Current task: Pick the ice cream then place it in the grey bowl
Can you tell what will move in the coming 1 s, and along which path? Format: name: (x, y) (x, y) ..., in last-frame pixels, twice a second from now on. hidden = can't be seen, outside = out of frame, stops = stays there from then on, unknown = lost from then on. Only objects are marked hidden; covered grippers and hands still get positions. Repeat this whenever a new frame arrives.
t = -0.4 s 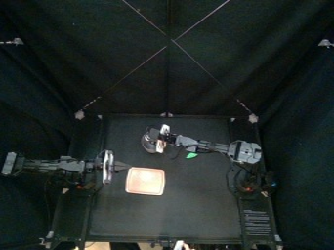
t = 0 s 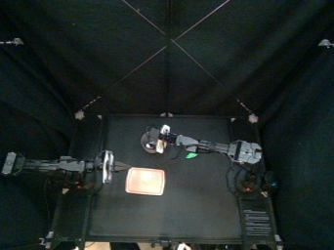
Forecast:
robot's right gripper: (152, 141) (160, 156) (190, 165)

